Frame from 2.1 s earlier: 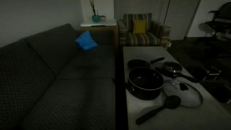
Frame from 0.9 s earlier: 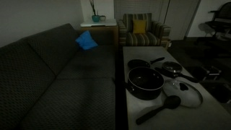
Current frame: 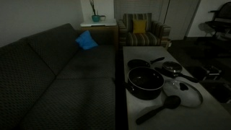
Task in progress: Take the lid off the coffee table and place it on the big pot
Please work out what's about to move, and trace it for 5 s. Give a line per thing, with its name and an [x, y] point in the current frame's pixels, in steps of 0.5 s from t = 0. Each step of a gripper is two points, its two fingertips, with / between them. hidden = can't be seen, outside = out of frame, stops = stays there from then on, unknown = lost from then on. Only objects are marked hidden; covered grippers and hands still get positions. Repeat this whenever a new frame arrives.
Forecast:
gripper: outside outside outside outside outside outside outside outside outside/[230, 35] outside/[222, 45] [223, 58]/[206, 59]

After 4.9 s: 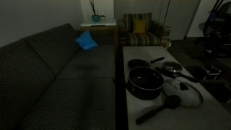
gripper: [226, 56]/[208, 58] [214, 64]/[199, 66] [209, 64]/[194, 65] [203, 76]/[189, 78] [195, 81]/[183, 82] [194, 80]/[182, 81] [193, 80]/[181, 81] [190, 82]/[179, 82] [187, 83]/[176, 83] [186, 84]/[175, 84] [187, 85]/[175, 85]

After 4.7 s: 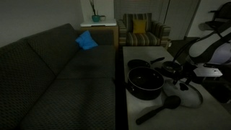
large glass lid with black knob: [183, 93] [183, 93] [183, 93] [183, 93] [183, 93] [183, 92] [183, 92] [182, 92] [182, 90] [182, 88] [195, 89]
gripper: [186, 84]/[175, 84] [187, 85]/[176, 85] [187, 86]/[176, 86] [188, 87]/[176, 87] [185, 88]/[179, 88] [184, 88]/[179, 88] [184, 88]/[180, 88] [184, 87]/[179, 87] [183, 86]/[178, 86] [183, 84]/[178, 84] [196, 84]/[190, 84]

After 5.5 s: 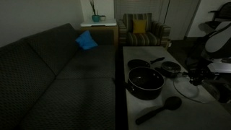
large glass lid with black knob: [196, 88] [191, 83] [186, 82] [181, 83] [174, 82] [169, 80] [164, 78] [159, 76] [158, 75] [156, 73] [152, 73]
big black pot: [145, 83] [145, 83] [144, 83] [141, 82] stops
gripper: [197, 83]/[191, 83] [192, 78]/[187, 77] [189, 76]/[184, 76] [182, 77]/[177, 77] [174, 76]/[170, 77] [169, 72]/[165, 73] [159, 67]/[156, 68] [160, 69]/[156, 70] [159, 70]/[155, 72] [156, 66]/[153, 68] [151, 67]/[149, 69]

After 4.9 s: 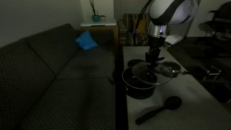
large glass lid with black knob: [153, 73] [145, 76] [144, 75] [143, 73] [143, 72] [142, 72] [142, 71] [140, 71] [137, 73] [138, 74] [139, 75]
gripper: [152, 66]/[149, 68] [146, 70]/[143, 72] [139, 71]/[137, 74] [142, 67]/[140, 69] [143, 67]/[140, 69] [143, 67]/[140, 69] [142, 64]/[140, 67] [140, 65]/[137, 67] [138, 68]/[135, 70] [138, 68]/[135, 70] [139, 69]/[136, 71]

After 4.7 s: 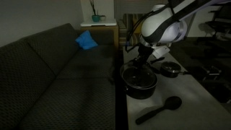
gripper: [139, 69]/[136, 71] [139, 69]/[136, 71] [140, 70]/[137, 72] [142, 71]/[137, 75] [144, 68]/[137, 73] [140, 63]/[134, 68] [140, 63]/[134, 69] [142, 66]/[136, 72] [142, 70]/[138, 74] [142, 71]/[139, 73] [144, 73]/[142, 76]

